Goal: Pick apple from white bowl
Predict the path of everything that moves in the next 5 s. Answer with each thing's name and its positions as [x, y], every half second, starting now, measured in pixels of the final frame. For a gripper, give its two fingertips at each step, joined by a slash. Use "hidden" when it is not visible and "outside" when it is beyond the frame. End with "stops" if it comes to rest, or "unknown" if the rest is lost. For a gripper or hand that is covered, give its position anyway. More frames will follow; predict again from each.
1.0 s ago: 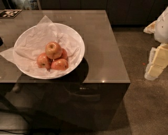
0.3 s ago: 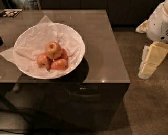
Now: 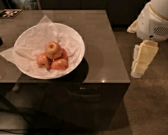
robot gripper: [136, 76]/[128, 31] [126, 74]/[117, 30] [123, 72]/[117, 29] [109, 62]/[102, 23] [104, 57]/[98, 19] [97, 53]/[90, 16] [88, 51]/[82, 16] [79, 50]/[72, 17] [70, 49]/[63, 18] [61, 56]/[57, 26] [57, 57]/[54, 29]

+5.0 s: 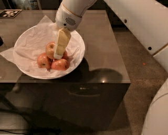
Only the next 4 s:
red apple: [54, 50] [54, 50] [54, 50] [54, 50] [54, 50] [53, 51] [53, 51] [50, 42] [44, 30]
robot gripper: [57, 57]/[54, 29] [55, 59]/[52, 32] [56, 62]/[54, 36] [57, 64]/[55, 37] [55, 62]/[54, 40] [55, 59]/[54, 44] [55, 59]/[54, 44] [52, 51]/[51, 35] [46, 41]/[45, 23]

